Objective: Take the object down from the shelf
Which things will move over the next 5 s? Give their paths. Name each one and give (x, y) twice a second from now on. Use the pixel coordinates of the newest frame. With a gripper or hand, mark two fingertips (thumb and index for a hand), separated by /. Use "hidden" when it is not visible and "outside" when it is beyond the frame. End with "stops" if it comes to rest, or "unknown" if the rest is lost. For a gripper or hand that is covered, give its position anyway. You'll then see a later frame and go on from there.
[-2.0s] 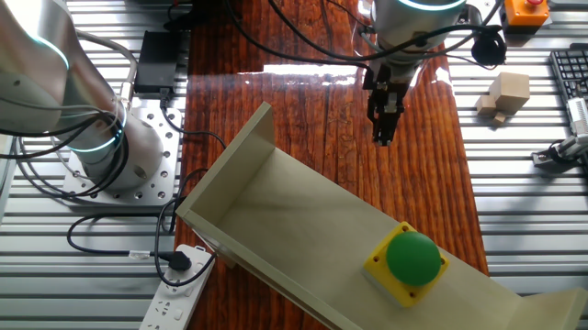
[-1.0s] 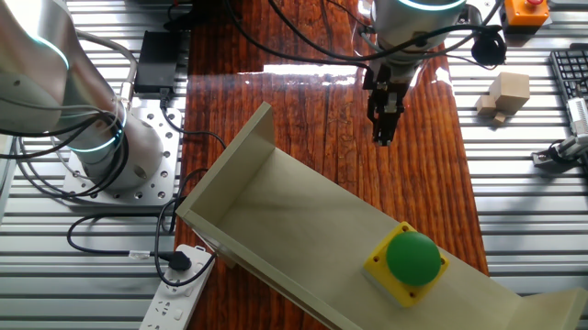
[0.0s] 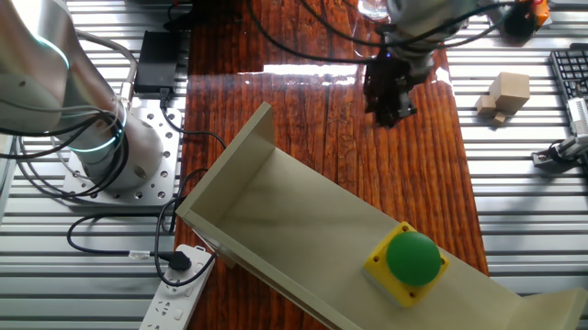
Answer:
gripper: (369, 107)/(378, 130) (372, 118)/(374, 121) (376, 123)/(376, 123) (407, 142)/(407, 142) (425, 178)/(428, 180) (419, 197)/(438, 210) (406, 204)/(452, 236) (399, 218)/(453, 255) (395, 230)/(449, 268) stops

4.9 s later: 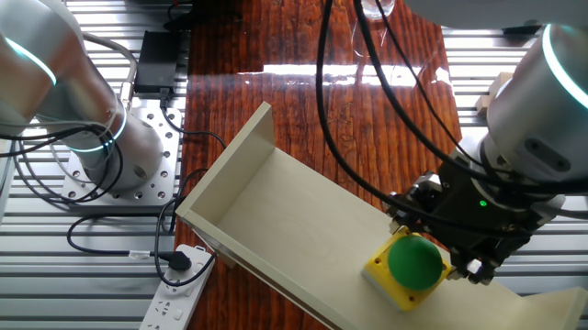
yellow box with green button: (407, 268) (407, 268) (407, 268) (407, 268) (408, 255) (409, 239) (412, 224) (413, 208) (413, 193) (413, 185) (411, 178)
gripper: (398, 231)/(445, 270) (398, 231)/(445, 270) (398, 231)/(445, 270) (398, 231)/(445, 270) (399, 218)/(446, 257) (401, 206)/(448, 245) (408, 182)/(452, 218) (409, 170)/(453, 204) (408, 160)/(451, 193) (407, 153)/(450, 185) (406, 147)/(448, 178)

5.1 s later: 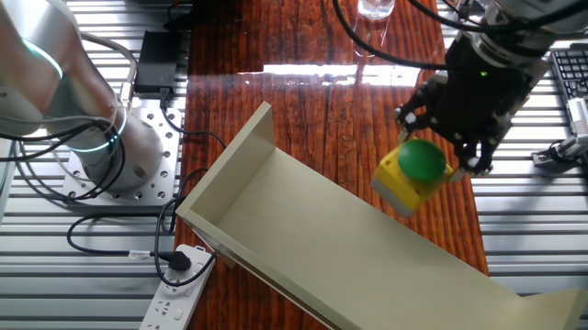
yellow box with green button: (411, 177) (404, 160) (391, 153) (374, 164) (375, 162) (375, 162) (376, 163) (376, 163) (374, 160) (370, 158) (366, 158)
gripper: (406, 145)/(447, 175) (401, 131)/(439, 160) (390, 128)/(422, 156) (374, 141)/(402, 168) (373, 139)/(402, 166) (373, 140)/(402, 166) (372, 140)/(403, 165) (371, 141)/(403, 165) (371, 138)/(401, 163) (368, 136)/(396, 159) (361, 137)/(388, 159)

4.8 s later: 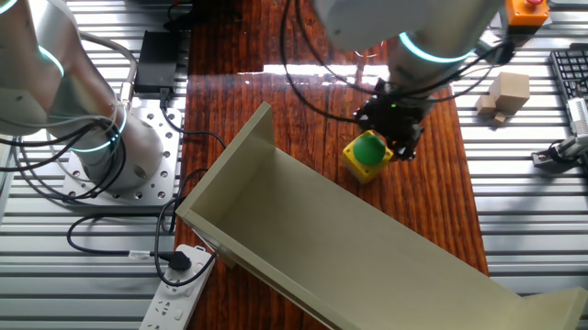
human hand: outside outside outside outside outside outside outside outside outside (428, 161)/(406, 194) (398, 154)/(372, 176)
gripper: (364, 136)/(392, 158) (361, 140)/(389, 160) (361, 140)/(389, 160) (361, 140)/(389, 160) (361, 140)/(389, 160) (362, 140)/(388, 161) (361, 139)/(391, 162) (366, 126)/(399, 151) (369, 116)/(391, 136) (361, 100)/(366, 106) (353, 92)/(353, 92)

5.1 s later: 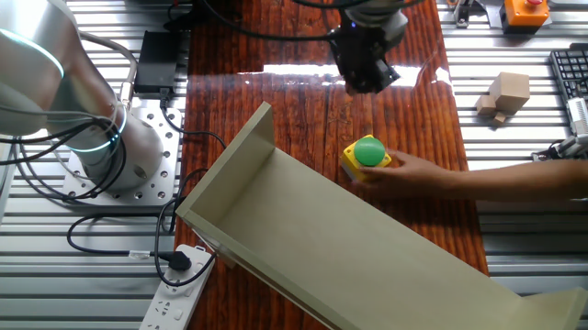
yellow box with green button: (366, 161) (440, 127) (494, 104) (506, 101) (508, 100) (508, 100) (508, 100) (508, 100) (444, 142) (386, 165) (374, 170)
large wooden cube: (509, 93) (512, 92) (524, 91) (538, 90) (540, 90) stops
medium wooden cube: (486, 105) (486, 105) hidden hidden hidden hidden hidden hidden (513, 83) stops
small wooden cube: (498, 119) (498, 119) hidden (526, 112) stops
human hand: (388, 151)/(360, 170) (463, 130)/(417, 131) (504, 113)/(470, 112) outside outside outside outside (537, 114)/(489, 104) (470, 140)/(423, 156) (419, 156)/(399, 169) (471, 175)/(454, 182)
gripper: (353, 91)/(353, 91) (341, 89)/(341, 89) (328, 90)/(328, 90) (326, 90)/(326, 90) (328, 90)/(328, 90) (326, 89)/(326, 89) (326, 89)/(326, 89) (325, 88)/(325, 88) (323, 88)/(323, 88) (315, 90)/(315, 90) (309, 95)/(309, 95)

